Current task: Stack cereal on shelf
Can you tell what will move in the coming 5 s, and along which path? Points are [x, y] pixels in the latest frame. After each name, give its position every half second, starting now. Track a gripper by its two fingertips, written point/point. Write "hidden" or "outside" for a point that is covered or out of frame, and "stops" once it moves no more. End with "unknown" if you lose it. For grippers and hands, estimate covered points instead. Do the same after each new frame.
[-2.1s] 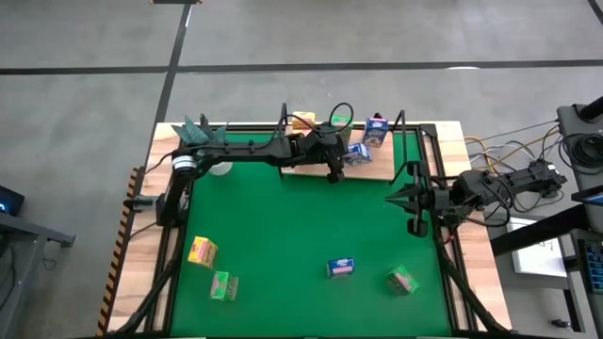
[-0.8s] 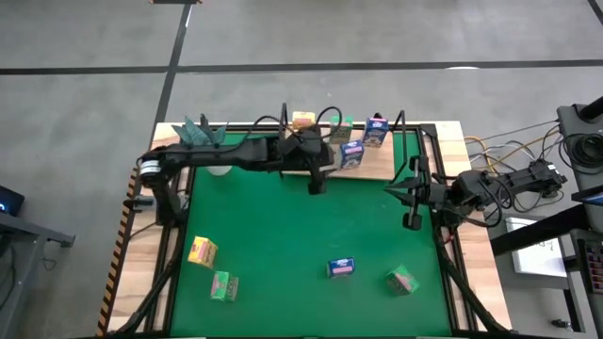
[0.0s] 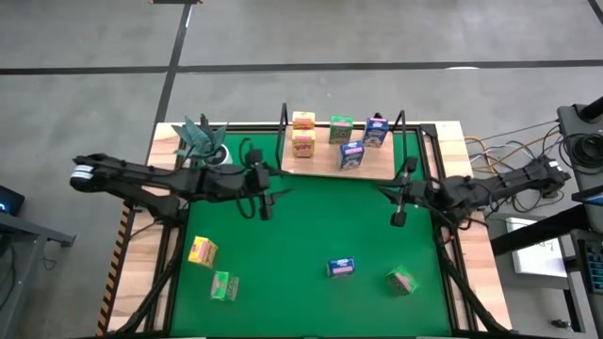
blue cereal box: [351, 154] [351, 154] [351, 154] [351, 154] [351, 154] [351, 154] [351, 154] [360, 152] [364, 151] [367, 150] [369, 150]
robot's right gripper: [371, 185]/[371, 184] [361, 172]/[361, 171] [358, 151]/[358, 150] [349, 140]/[350, 138] [351, 155]/[351, 139] [353, 156]/[353, 140] [353, 155]/[353, 143] [357, 154]/[359, 144] [368, 146]/[371, 136] stops

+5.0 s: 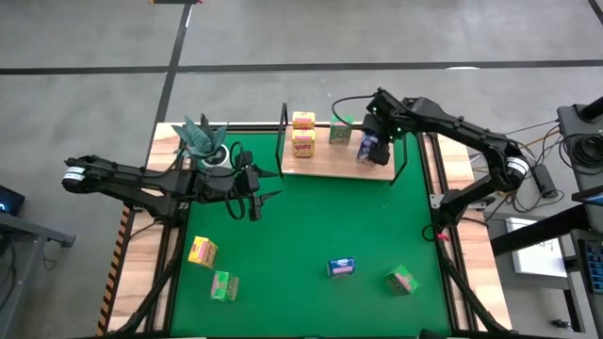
robot's right gripper: [370, 147]/[373, 135] [358, 135]/[361, 127] [357, 136]/[357, 136] [363, 140]/[363, 140] [367, 146]/[367, 146] [386, 159]/[386, 158] [382, 151]/[382, 151] [390, 153]/[390, 153] [387, 149]/[387, 148] [374, 148]/[374, 148] [339, 165]/[339, 165]

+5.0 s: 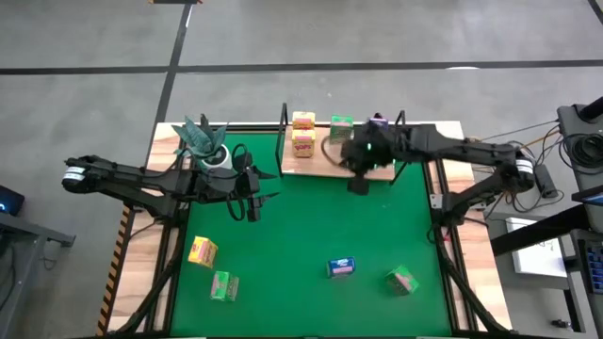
blue cereal box: [340, 267] [340, 267] [340, 267] [340, 267] [340, 267] [340, 267] [340, 267] [340, 267] [339, 266] [345, 219] [356, 183]
robot's right gripper: [339, 165]/[339, 165] [331, 227]/[331, 227] [339, 256]/[339, 256] [336, 265]/[336, 264] [338, 274]/[335, 256] [342, 278]/[340, 261] [341, 276]/[340, 264] [341, 275]/[340, 265] [340, 269]/[340, 260] [341, 226]/[342, 217] [359, 180]/[360, 172]

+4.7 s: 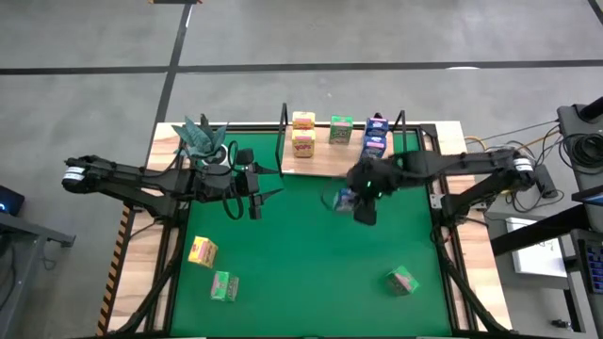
blue cereal box: [348, 201] [362, 171] [369, 165] [370, 165] stops
robot's right gripper: [348, 202]/[349, 194] [362, 173]/[363, 165] [368, 168]/[369, 160] [367, 167]/[369, 160] [368, 165]/[370, 155] [369, 164]/[372, 151] [361, 149]/[365, 138] [352, 148]/[353, 146] [357, 151]/[357, 151] [359, 152]/[359, 152] [353, 145]/[353, 145]

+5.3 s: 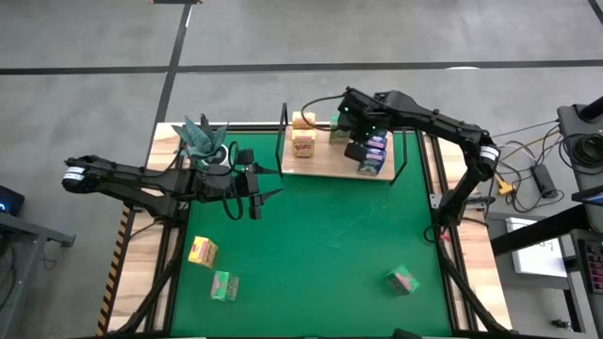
robot's left gripper: [281, 173]/[283, 188] [281, 173]/[283, 188] [281, 173]/[283, 188] [281, 173]/[283, 188] [280, 173]/[282, 188] [280, 174]/[282, 188] [280, 174]/[282, 188] [280, 174]/[282, 188] [280, 174]/[282, 188] [278, 176]/[281, 190] [273, 194]/[275, 207]
robot's right gripper: [353, 135]/[353, 135] [361, 138]/[361, 138] [363, 139]/[363, 139] [363, 140]/[363, 140] [382, 143]/[382, 143] [383, 143]/[383, 143] [381, 140]/[381, 140] [382, 139]/[382, 139] [381, 137]/[381, 137] [358, 153]/[358, 153] [343, 173]/[343, 172]

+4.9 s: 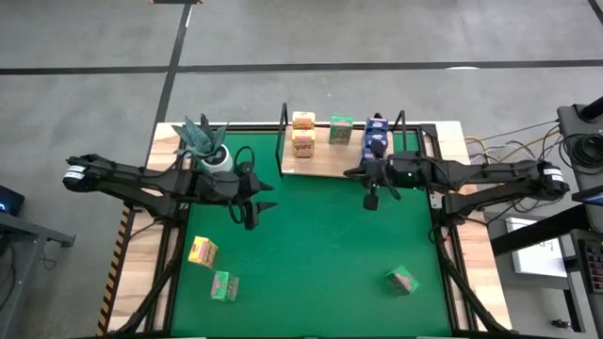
robot's left gripper: [275, 190]/[277, 203] [278, 204]/[280, 217] [282, 204]/[284, 218] [283, 204]/[284, 218] [283, 205]/[284, 218] [282, 205]/[284, 218] [282, 205]/[284, 218] [284, 205]/[286, 219] [281, 213]/[283, 225] [234, 227]/[242, 237] [203, 238]/[216, 247]
robot's right gripper: [344, 172]/[344, 172] [355, 155]/[355, 155] [357, 154]/[357, 154] [356, 156]/[356, 156] [357, 158]/[357, 158] [358, 156]/[358, 156] [360, 157]/[360, 157] [363, 150]/[363, 150] [362, 148]/[362, 148] [358, 167]/[358, 167] [355, 170]/[355, 170]

